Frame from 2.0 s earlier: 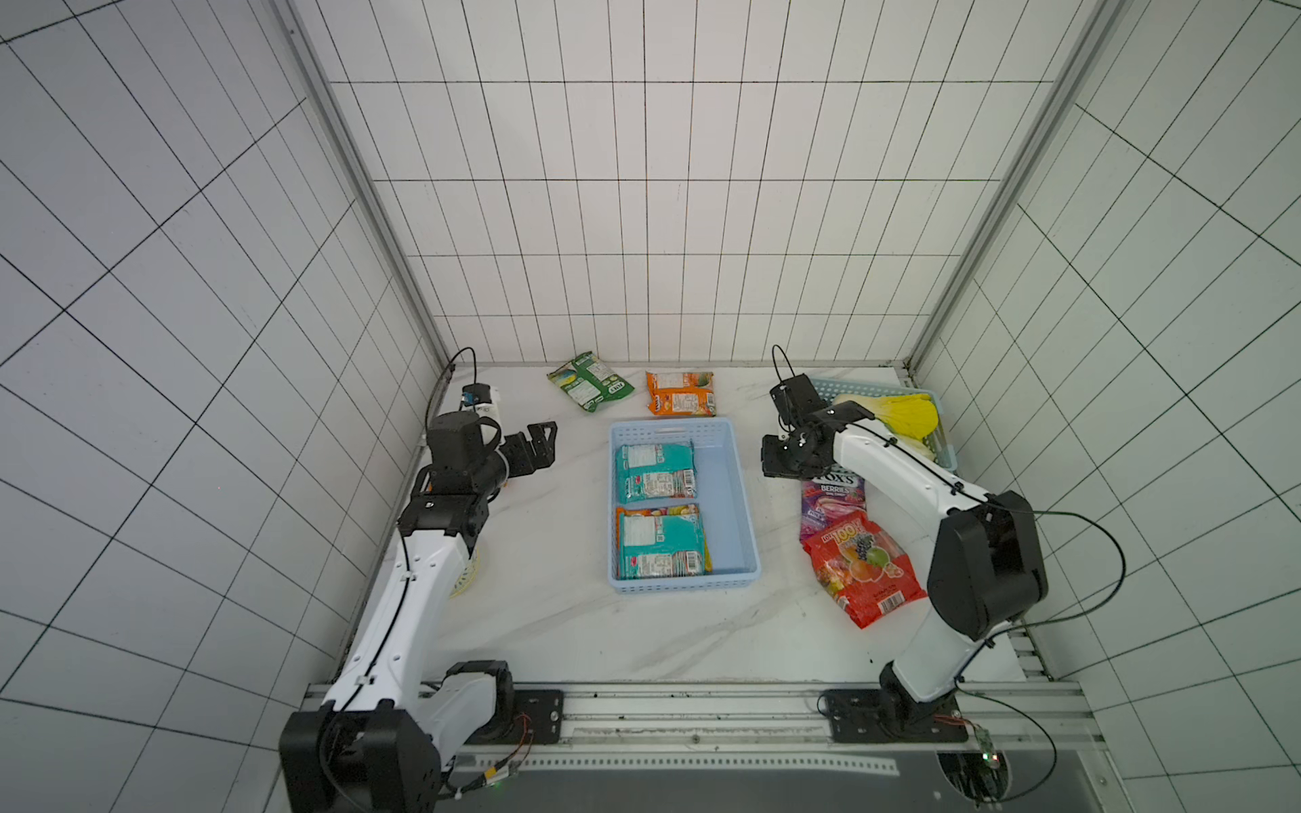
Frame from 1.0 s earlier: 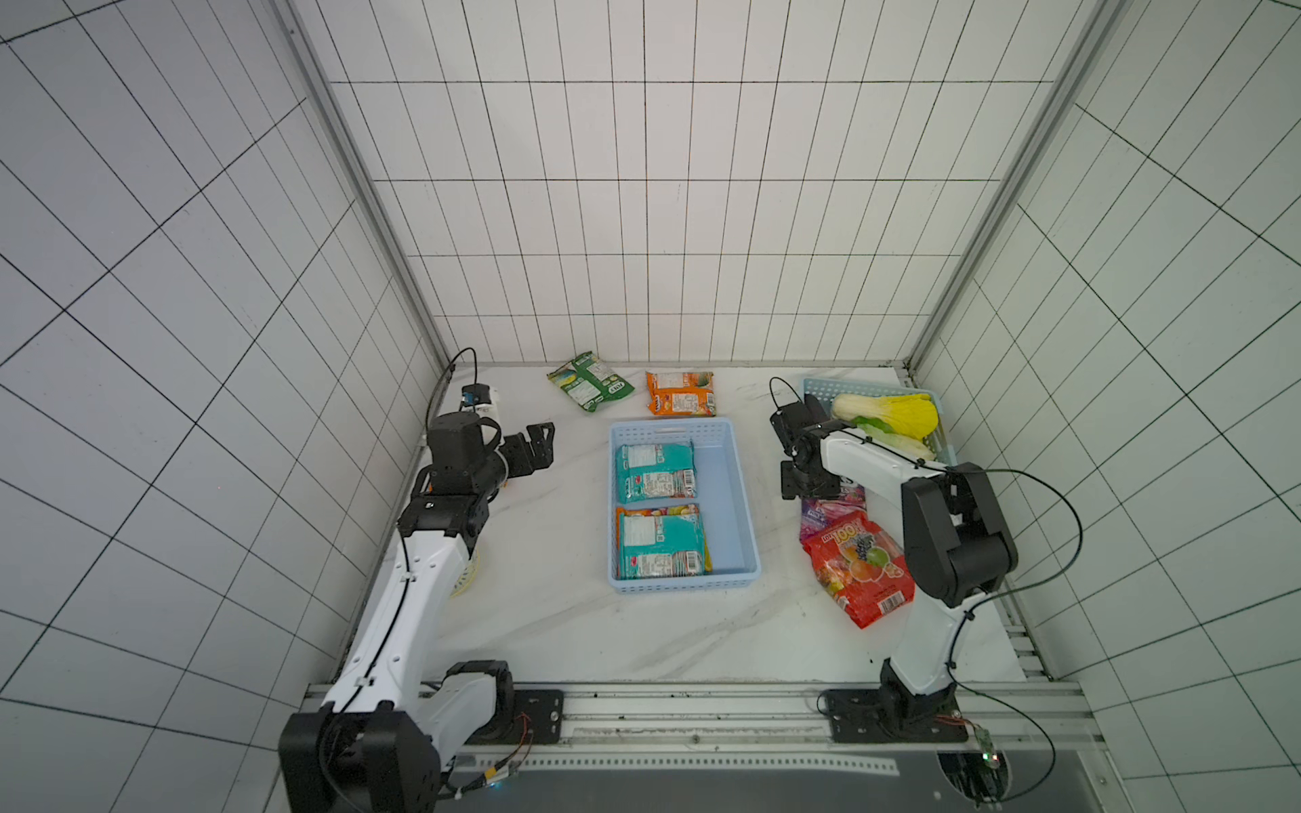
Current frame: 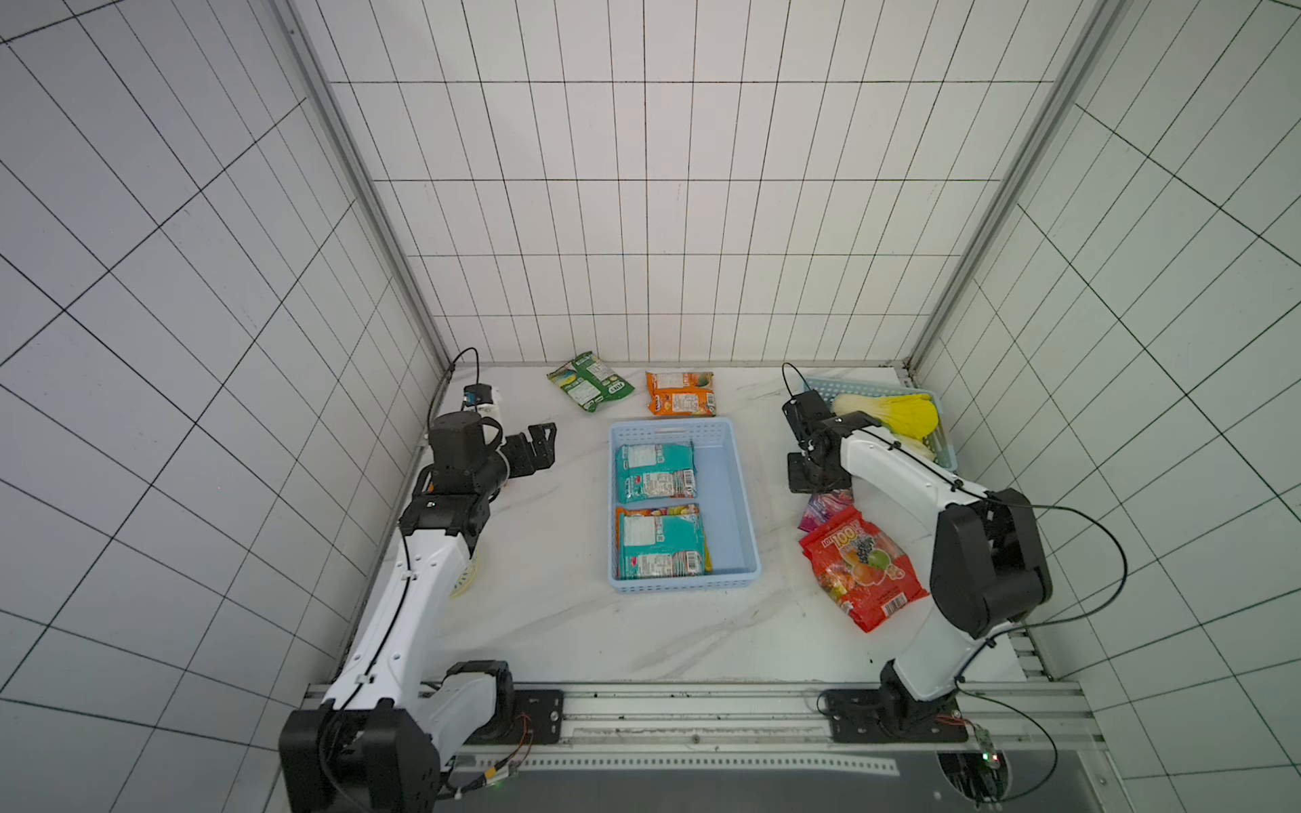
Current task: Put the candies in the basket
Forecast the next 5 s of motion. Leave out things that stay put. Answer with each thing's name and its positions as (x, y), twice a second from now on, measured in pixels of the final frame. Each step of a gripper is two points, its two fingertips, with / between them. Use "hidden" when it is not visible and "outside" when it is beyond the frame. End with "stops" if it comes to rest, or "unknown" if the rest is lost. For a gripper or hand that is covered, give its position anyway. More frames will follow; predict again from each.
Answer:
purple candy bag: (827, 500) (803, 496) (776, 453) (722, 443) (693, 433) (668, 434) (658, 445) (657, 459) stops
robot's right gripper: (814, 485)/(816, 485) (814, 461)/(816, 461) (787, 432)/(788, 432) (727, 424)/(728, 423) (691, 418)/(692, 416) (666, 419)/(666, 417) (658, 427)/(657, 426) (645, 465)/(644, 464) (660, 491)/(655, 471) (659, 481)/(655, 457) (654, 489)/(649, 445)

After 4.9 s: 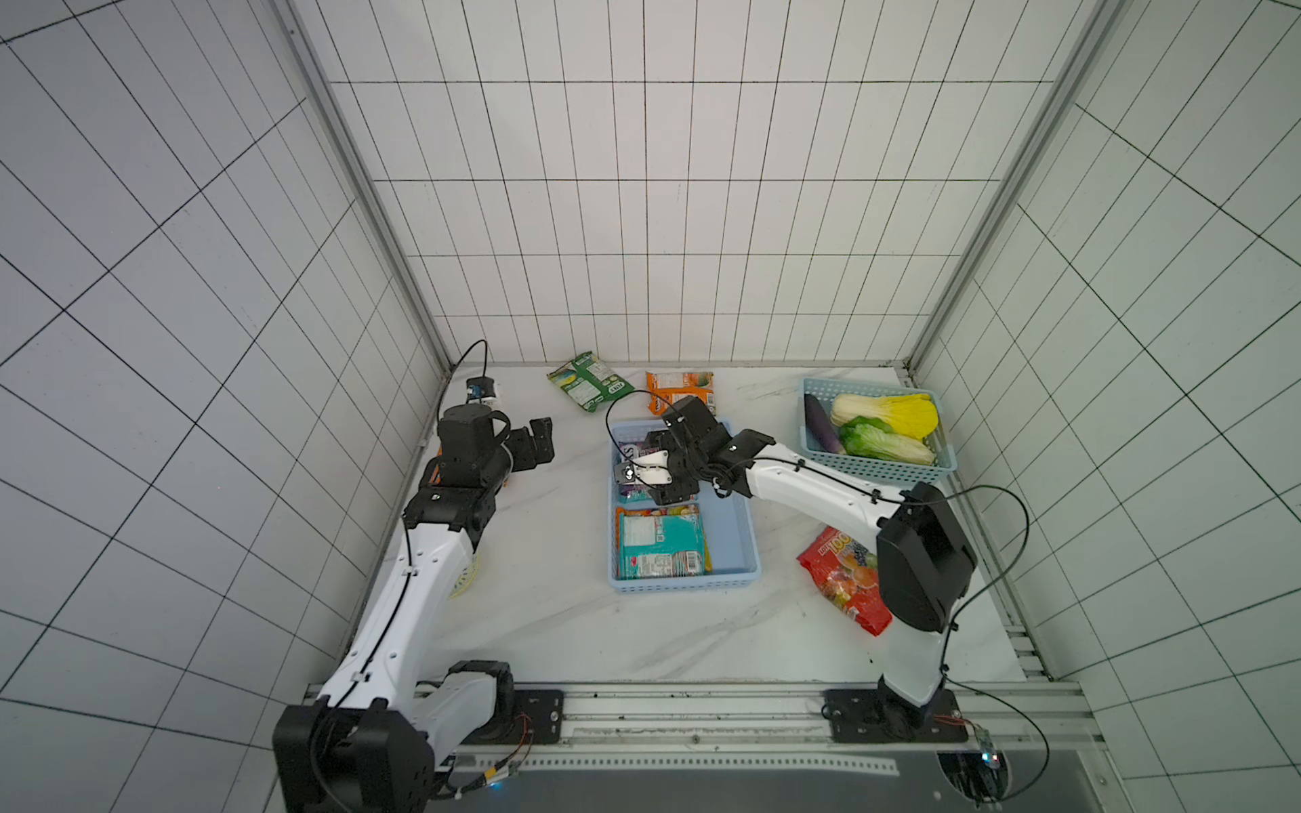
yellow and pink candy bag: hidden (484, 461) (484, 461) (484, 461) (484, 461) (484, 461) (483, 459) (482, 457) (517, 440) (558, 419) (586, 416)
robot's left gripper: (492, 433)/(545, 424) (475, 436)/(528, 422) (452, 436)/(503, 416) (451, 451)/(496, 426) (453, 461)/(494, 434) (455, 478)/(494, 451) (463, 482)/(489, 460) (478, 468)/(480, 467) (490, 452)/(491, 451) (534, 423)/(535, 423) (569, 419)/(570, 420)
robot's right gripper: (652, 489)/(646, 448) (675, 489)/(680, 434) (730, 459)/(765, 410) (788, 474)/(836, 438) (797, 488)/(847, 455) stops

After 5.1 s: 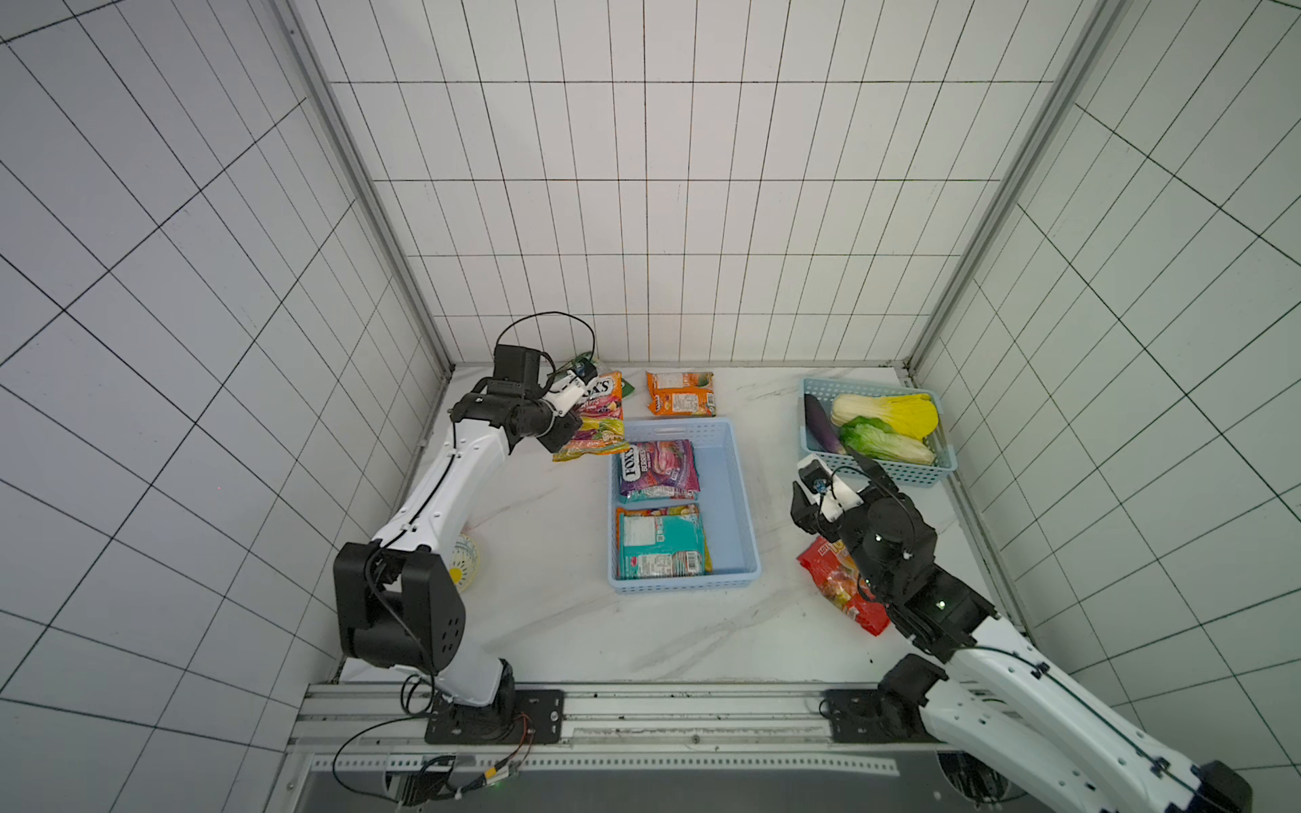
yellow and pink candy bag: (589, 417) (631, 474) (653, 521) (659, 537) stops
robot's left gripper: (573, 419)/(574, 420) (617, 451)/(616, 453) (644, 497)/(643, 499) (648, 503)/(647, 504) (669, 522)/(639, 546) (672, 512)/(644, 540) (672, 529)/(648, 553) (678, 528)/(649, 558) (676, 496)/(645, 539) (640, 436)/(637, 488) (585, 387)/(622, 431)
robot's right gripper: (797, 483)/(848, 450) (796, 482)/(847, 449) (796, 483)/(848, 450) (798, 482)/(850, 450) (798, 481)/(851, 449) (798, 482)/(850, 450) (798, 483)/(850, 451) (798, 483)/(851, 451) (797, 483)/(849, 451) (799, 485)/(849, 454) (793, 449)/(848, 422)

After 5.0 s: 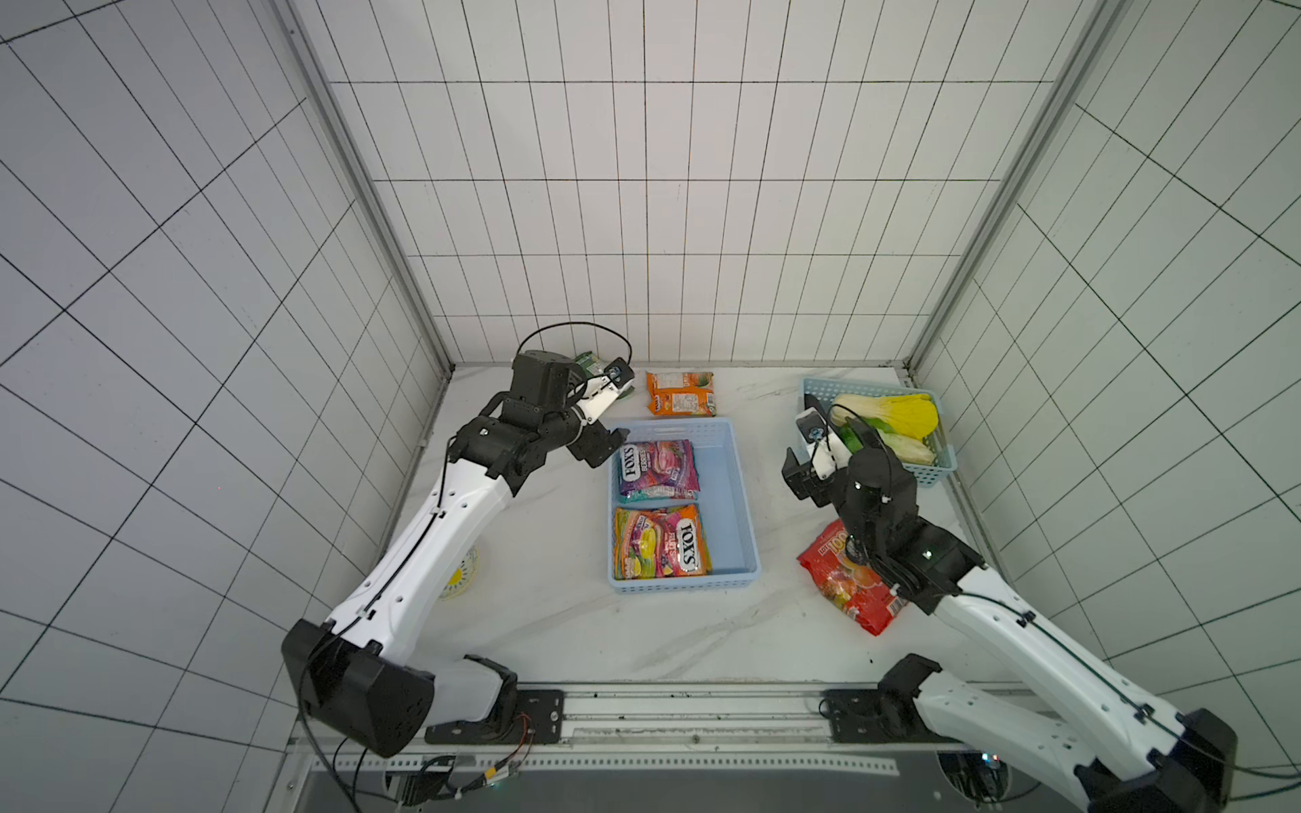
orange candy bag: (681, 394) (681, 394) (681, 394) (681, 394) (680, 394) (678, 394) (681, 386) (698, 361) (680, 392) (659, 440) (654, 456)
robot's left gripper: (585, 387)/(622, 431) (509, 402)/(562, 411) (513, 409)/(566, 413) (515, 408)/(567, 414) (510, 411)/(562, 415) (507, 410)/(560, 414) (506, 410)/(559, 414) (505, 408)/(559, 413) (501, 410)/(555, 414) stops
robot's right gripper: (792, 449)/(848, 422) (758, 402)/(812, 383) (740, 377)/(782, 375) (719, 369)/(749, 377) (706, 388)/(730, 399) (698, 395)/(706, 399) (707, 391)/(709, 392) (719, 348)/(721, 349) (713, 357)/(715, 358) (680, 428)/(683, 429) (672, 440)/(675, 440)

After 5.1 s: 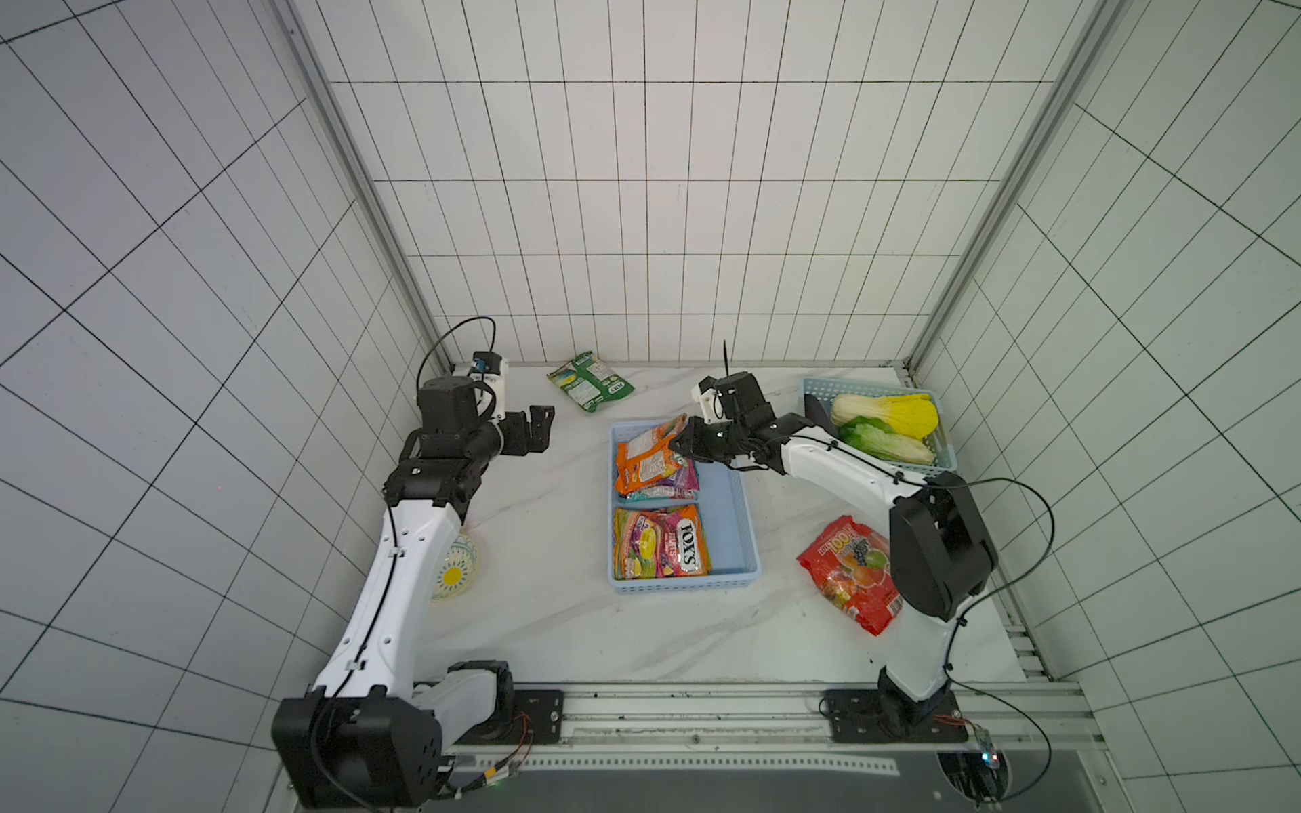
robot's right gripper: (670, 446)/(672, 446) (678, 462)/(694, 465) (673, 442)/(695, 443) (650, 466)/(676, 461) (668, 451)/(704, 443) (718, 471)/(770, 462) (787, 507)/(843, 515) (839, 544)/(899, 566) (842, 566)/(891, 589) (864, 564)/(865, 565) (864, 539)/(865, 539)

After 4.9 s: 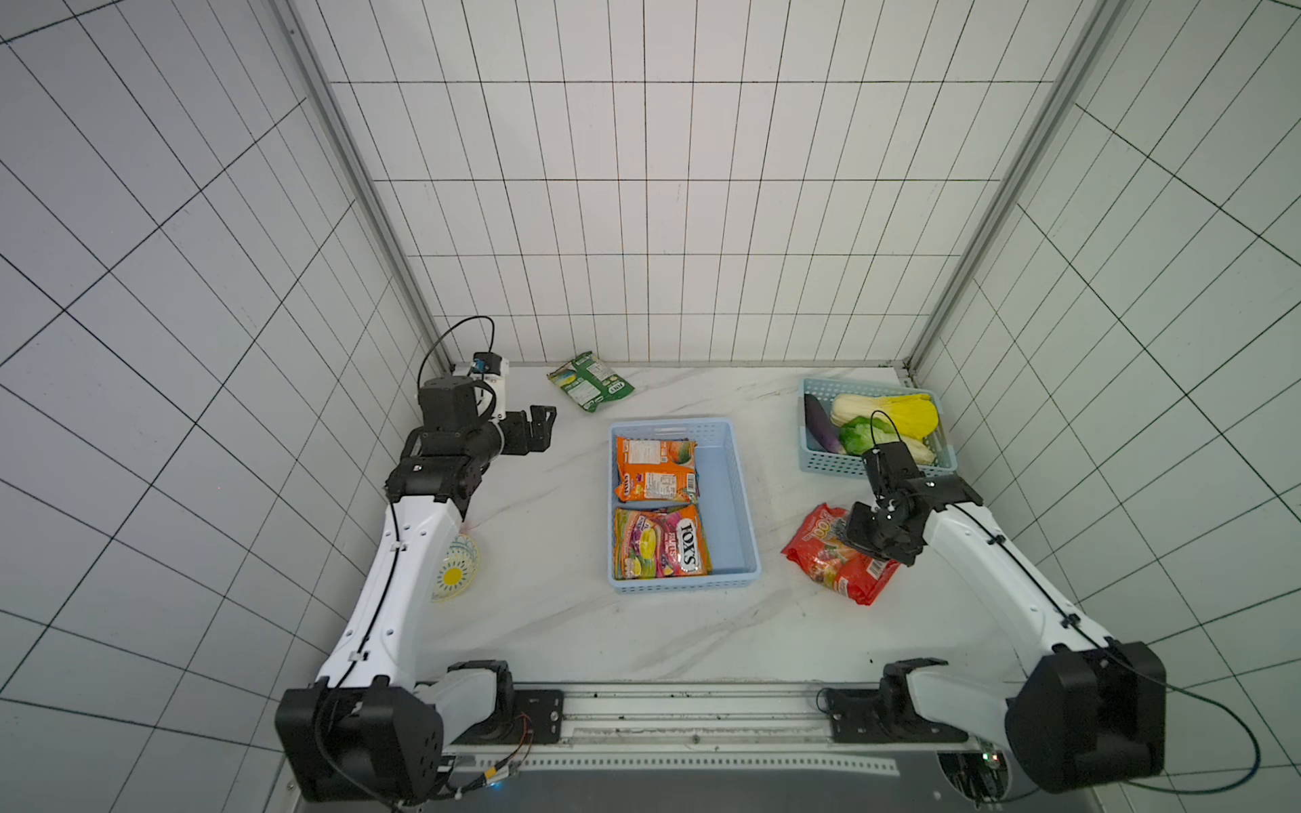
red candy bag: (844, 553) (854, 565) (854, 565) (854, 565) (854, 565) (808, 505) (762, 445) (695, 450) (669, 460) stops
robot's right gripper: (863, 548)/(864, 549) (868, 501)/(870, 502) (832, 520)/(887, 538) (827, 547)/(869, 563) (847, 554)/(852, 555) (840, 507)/(844, 509) (757, 434)/(762, 434) (680, 439)/(684, 439) (656, 452)/(660, 452) (633, 454)/(653, 451) (630, 433)/(661, 427)

